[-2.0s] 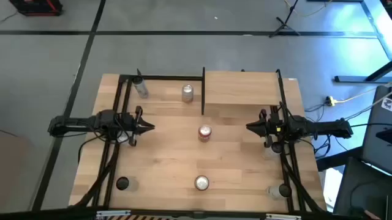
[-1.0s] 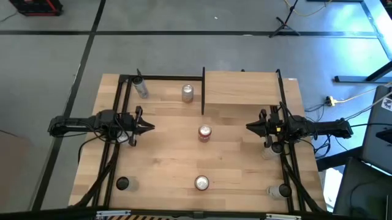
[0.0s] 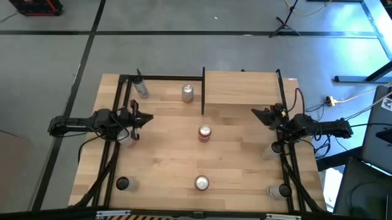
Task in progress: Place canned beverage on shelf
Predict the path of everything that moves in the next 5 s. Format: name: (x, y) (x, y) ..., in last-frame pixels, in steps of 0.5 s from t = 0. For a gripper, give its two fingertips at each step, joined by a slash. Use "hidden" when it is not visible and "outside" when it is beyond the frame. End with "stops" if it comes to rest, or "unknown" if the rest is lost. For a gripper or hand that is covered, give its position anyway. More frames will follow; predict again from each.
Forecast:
red soda can: (205, 133) (205, 133) (205, 133) (205, 133) (205, 133) (205, 133) (205, 133) hidden hidden (218, 118) (240, 95)
robot's left gripper: (153, 116)/(153, 117) (141, 100)/(141, 101) (150, 99)/(150, 100) (161, 101)/(161, 102) stops
robot's right gripper: (253, 110)/(252, 109) (257, 103)/(257, 103) (234, 105)/(235, 104) (214, 100)/(214, 98) (201, 118)/(206, 106) (200, 135)/(205, 120) (201, 136)/(205, 123) (202, 136)/(205, 125) (208, 134)/(211, 123) (219, 121)/(222, 109) (242, 95)/(248, 85)

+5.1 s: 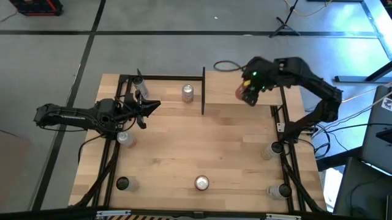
red soda can: (244, 90) (259, 75) (268, 72) (270, 77) (270, 82) stops
robot's left gripper: (161, 102)/(161, 103) (161, 102)/(161, 103) (161, 103)/(161, 104) (161, 103)/(161, 104) (161, 103)/(161, 104) (161, 103)/(161, 104) (161, 103)/(161, 104) (161, 103)/(161, 104) (161, 103)/(161, 104) (166, 112)/(166, 117) (176, 143)/(174, 151)
robot's right gripper: (245, 91)/(251, 81) (260, 74)/(268, 65) (268, 71)/(277, 63) (270, 77)/(279, 70) (269, 83)/(278, 76) (268, 82)/(276, 75) (265, 83)/(276, 75) (269, 77)/(281, 68) (236, 97)/(242, 85) (213, 136)/(215, 121) (220, 165)/(220, 147)

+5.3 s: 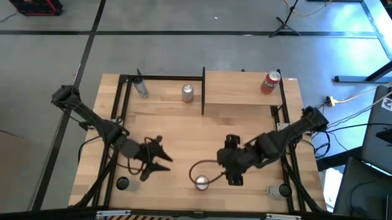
red soda can: (202, 183) (202, 183) (202, 183) (202, 182) (203, 181) (203, 181) (203, 181) (210, 168) (232, 127) (260, 97) (274, 97)
robot's left gripper: (172, 163)/(170, 170) (170, 178)/(169, 185) (183, 182)/(182, 189) (193, 185)/(192, 192) (195, 177)/(195, 184) (183, 174)/(183, 182) (181, 176)/(180, 184) (174, 163)/(174, 170) (169, 130)/(170, 137) (171, 113)/(172, 120) (171, 107)/(173, 113)
robot's right gripper: (222, 172)/(222, 154) (220, 169)/(221, 152) (216, 181)/(216, 165) (209, 184)/(211, 168) (212, 187)/(213, 171) (200, 188)/(202, 171) (200, 186)/(202, 174) (207, 178)/(208, 165) (227, 130)/(232, 119) (261, 97)/(269, 89) (272, 95)/(282, 90)

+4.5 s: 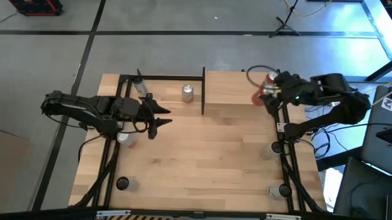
red soda can: (262, 96) (275, 97) (273, 101) (273, 95) (272, 93) (273, 92) (273, 92) hidden (273, 92) stops
robot's left gripper: (171, 113)/(172, 120) (171, 107)/(173, 113) (171, 107)/(173, 114) (171, 107)/(173, 114) (171, 107)/(173, 114) (171, 107)/(173, 114) (171, 106)/(173, 113) (171, 103)/(173, 113) stops
robot's right gripper: (262, 96)/(270, 88) (272, 95)/(282, 90) (268, 99)/(277, 95) (269, 91)/(279, 87) (268, 90)/(277, 87) (268, 90)/(281, 85) (266, 84)/(275, 79) (250, 113)/(256, 105) (261, 140)/(271, 133) (266, 149)/(279, 142) (270, 150)/(283, 143)

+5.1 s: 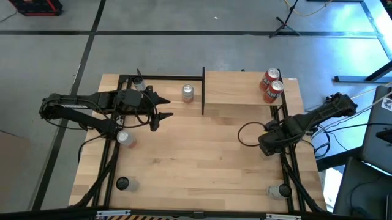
clear bottle with black cap: (272, 150) hidden hidden (250, 136) (233, 108) (229, 125) (225, 131) (224, 133) stops
robot's right gripper: (271, 150)/(283, 143) (269, 155)/(280, 147) (270, 157)/(277, 151) (253, 141)/(258, 133) (241, 114)/(245, 105) (236, 129)/(237, 120) (230, 136)/(231, 128) (227, 141)/(228, 127) (230, 133)/(233, 119) (228, 139)/(232, 127) (223, 138)/(228, 126)

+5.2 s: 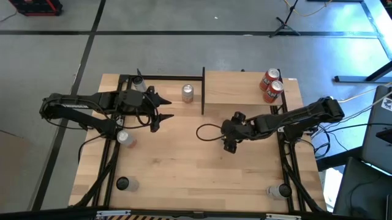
clear bottle with black cap: (225, 134) (227, 134) (237, 114) (247, 92) (255, 78) stops
robot's left gripper: (172, 104)/(174, 115) (172, 104)/(174, 115) (172, 102)/(174, 113) (171, 101)/(174, 111) (171, 99)/(174, 109) (171, 99)/(174, 109) (171, 99)/(174, 109) (173, 97)/(176, 107) (173, 99)/(176, 109) (151, 77)/(158, 85) (136, 66)/(146, 71)
robot's right gripper: (222, 139)/(226, 126) (224, 136)/(226, 128) (229, 112)/(231, 102) (247, 84)/(251, 75) (254, 77)/(259, 70) (255, 78)/(260, 70) (256, 79)/(263, 67) (252, 69)/(260, 56) (225, 102)/(229, 87) (207, 117)/(211, 102) (207, 117)/(209, 101)

